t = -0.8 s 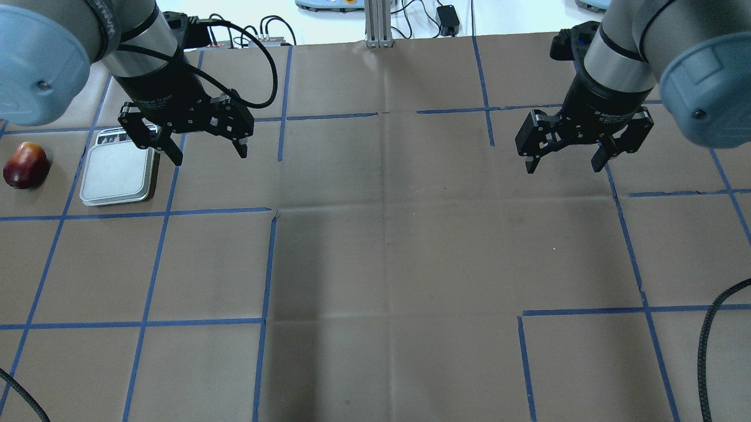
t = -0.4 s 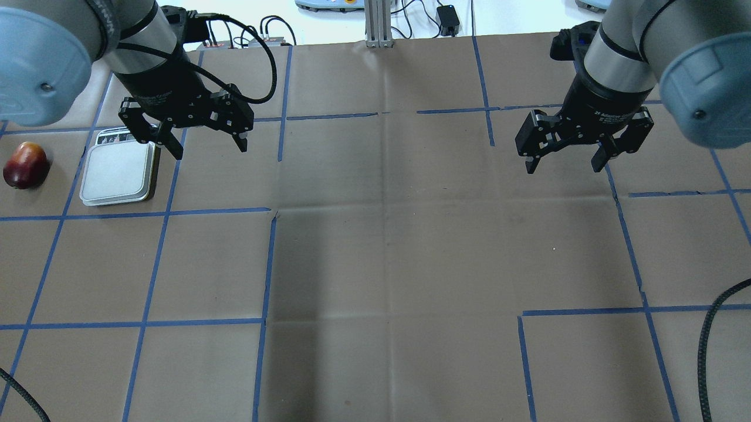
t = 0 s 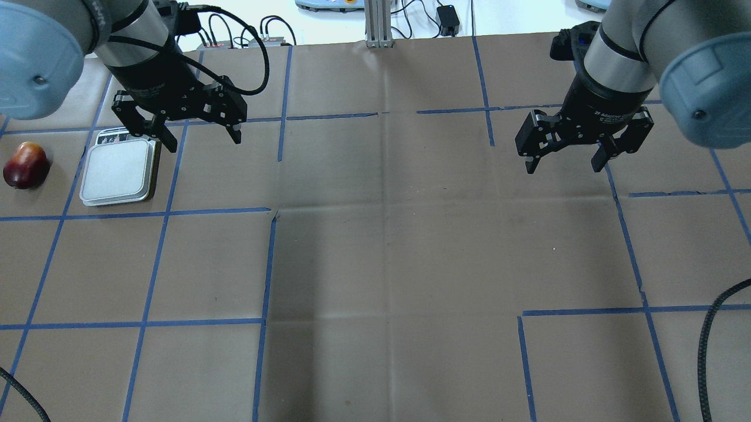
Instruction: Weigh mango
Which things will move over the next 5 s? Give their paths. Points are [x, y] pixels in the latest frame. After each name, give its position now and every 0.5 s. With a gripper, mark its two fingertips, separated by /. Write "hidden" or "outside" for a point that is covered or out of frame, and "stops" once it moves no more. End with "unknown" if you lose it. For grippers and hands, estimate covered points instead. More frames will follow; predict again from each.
red mango: [26, 165] [26, 165] [26, 165] [26, 165] [26, 165] [30, 164] [26, 160] [17, 154] [50, 152] [84, 150] [113, 150]
robot's left gripper: [178, 149]/[235, 140] [105, 137]/[159, 129] [3, 143]/[51, 139] outside/[7, 137] outside/[20, 149] [10, 167]/[42, 167] [20, 171]/[45, 171] [7, 162]/[31, 163] [2, 146]/[31, 145] [81, 149]/[110, 146] [103, 158]/[131, 154]

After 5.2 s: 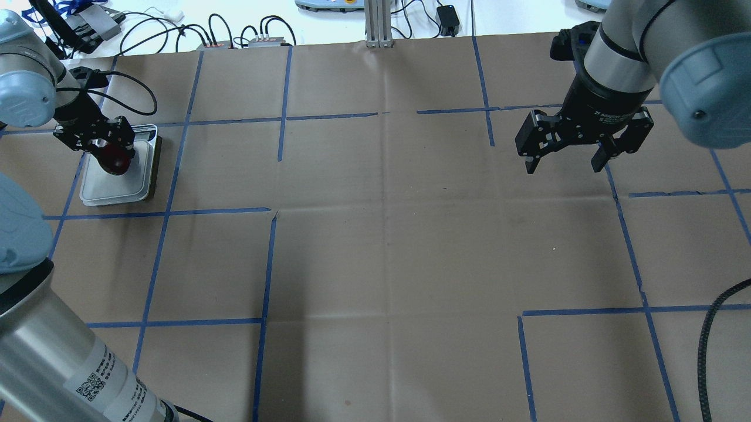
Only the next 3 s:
robot's left gripper: [104, 159]/[131, 156] [73, 147]/[114, 144] [33, 123]/[85, 119] [117, 104]/[175, 97] [179, 122]/[235, 111] [189, 158]/[244, 146] [179, 152]/[236, 142]

